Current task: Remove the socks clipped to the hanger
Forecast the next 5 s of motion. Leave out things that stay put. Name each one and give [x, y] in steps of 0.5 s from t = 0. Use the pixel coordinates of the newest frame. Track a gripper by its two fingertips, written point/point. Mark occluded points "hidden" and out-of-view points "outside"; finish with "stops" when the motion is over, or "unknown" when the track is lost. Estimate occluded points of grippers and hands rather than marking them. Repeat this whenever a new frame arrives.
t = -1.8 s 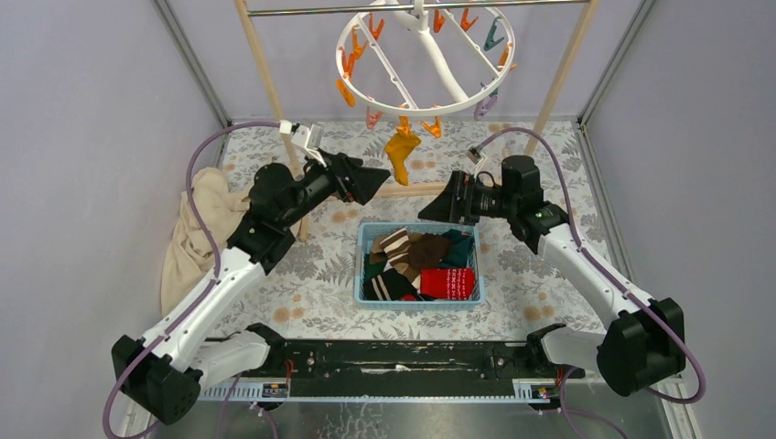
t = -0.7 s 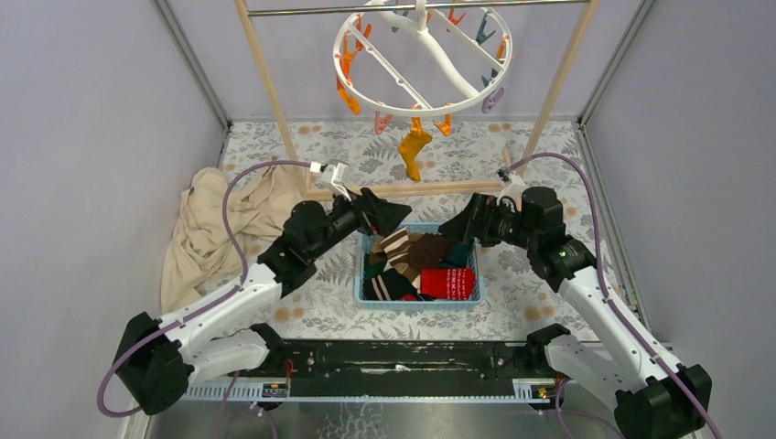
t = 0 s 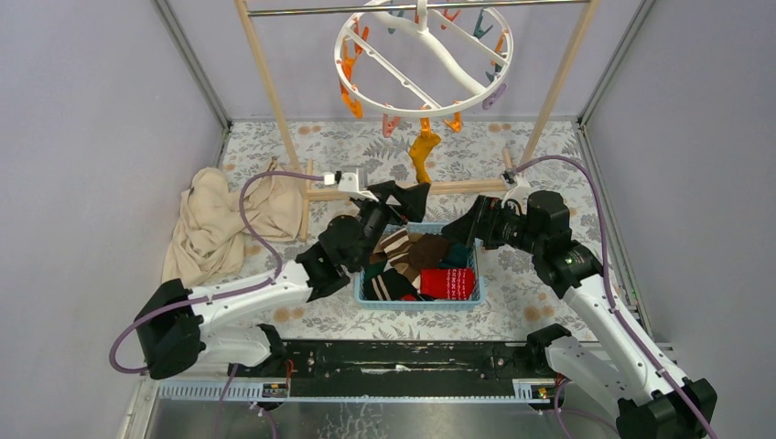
robot's left gripper: [395, 182]/[426, 183] [405, 175]/[433, 174] [407, 167]/[419, 167] [405, 150]/[411, 151] [397, 151]/[420, 157] [408, 159]/[430, 167] [418, 163]/[423, 164] [413, 150]/[414, 150] [420, 154]/[420, 155] [421, 170]/[422, 170] [419, 165]/[420, 166]
robot's right gripper: [443, 229]/[464, 229] [448, 234]/[463, 233] [448, 238]/[462, 237] [448, 239]/[461, 239] [447, 241]/[460, 240] [446, 242]/[459, 241] [447, 243]/[460, 242] [448, 245]/[461, 244] [446, 243]/[468, 241] [448, 245]/[470, 243] [448, 238]/[471, 237]

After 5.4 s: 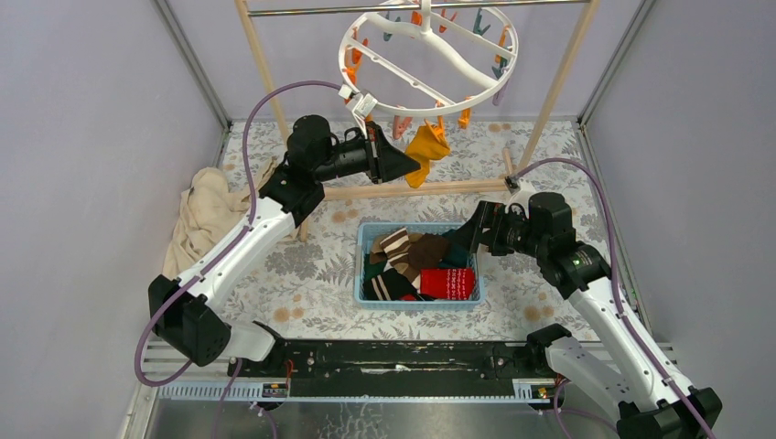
robot's right gripper: [450, 236]/[475, 237] [453, 235]/[479, 237] [452, 236]/[478, 239] [454, 239]/[479, 240] [450, 240]/[474, 242] [444, 234]/[466, 233] [440, 200]/[461, 195] [440, 177]/[459, 171] [444, 143]/[461, 137] [440, 131]/[455, 125] [421, 137]/[443, 128]

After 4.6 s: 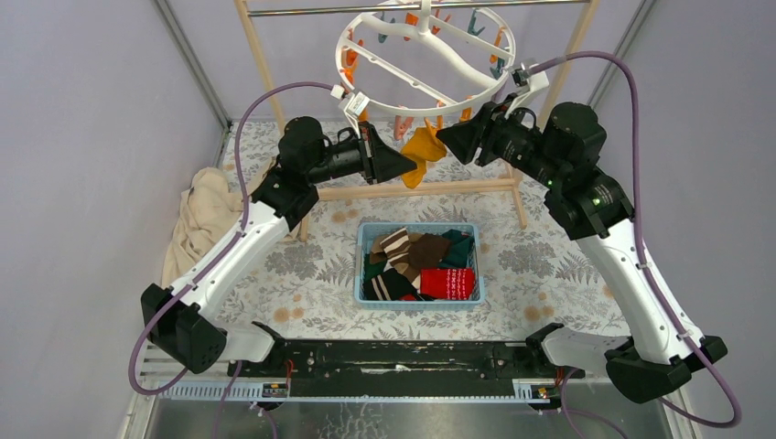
mustard yellow sock: [422, 154] [420, 155] [418, 155] [418, 155] [418, 155] [417, 153] [416, 157] [410, 175] [404, 190] [401, 209] [402, 237]
robot's left gripper: [414, 161]/[415, 161] [414, 159]/[415, 160] [414, 159]/[415, 160] [415, 159]/[415, 160] [415, 160]/[416, 161] [415, 161]/[416, 161] [415, 161]/[416, 161] [411, 180]/[412, 180] [406, 194]/[407, 194] [403, 211]/[405, 211] [403, 240]/[407, 240]
robot's right gripper: [438, 131]/[453, 125] [420, 138]/[443, 129] [425, 136]/[449, 127] [428, 131]/[453, 122] [420, 125]/[445, 116] [427, 119]/[440, 114] [432, 117]/[432, 117] [432, 117]/[432, 117] [422, 131]/[446, 124] [430, 163]/[468, 153] [438, 198]/[474, 189]

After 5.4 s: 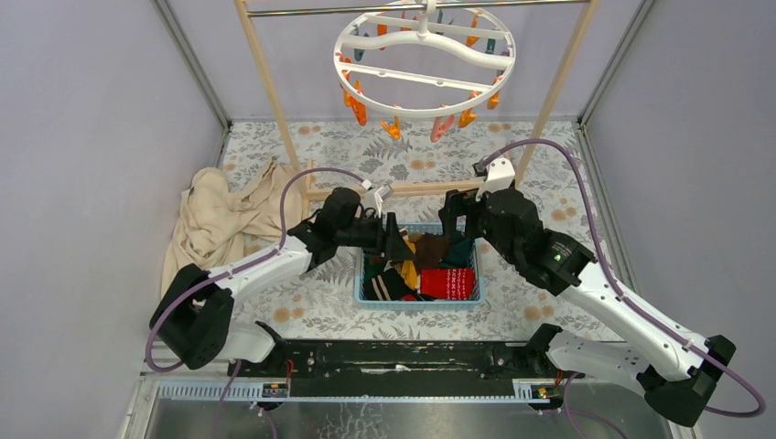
robot's left gripper: [405, 255]/[416, 256] [391, 248]/[415, 252] [348, 210]/[378, 210] [290, 211]/[322, 206] [278, 209]/[309, 204] [279, 207]/[310, 203] [277, 210]/[309, 208] [270, 208]/[301, 203] stops
robot's right gripper: [441, 211]/[477, 203] [446, 221]/[482, 212] [483, 211]/[520, 212] [511, 224]/[547, 231] [515, 224]/[548, 232] [522, 215]/[554, 225] [510, 211]/[542, 216] stops

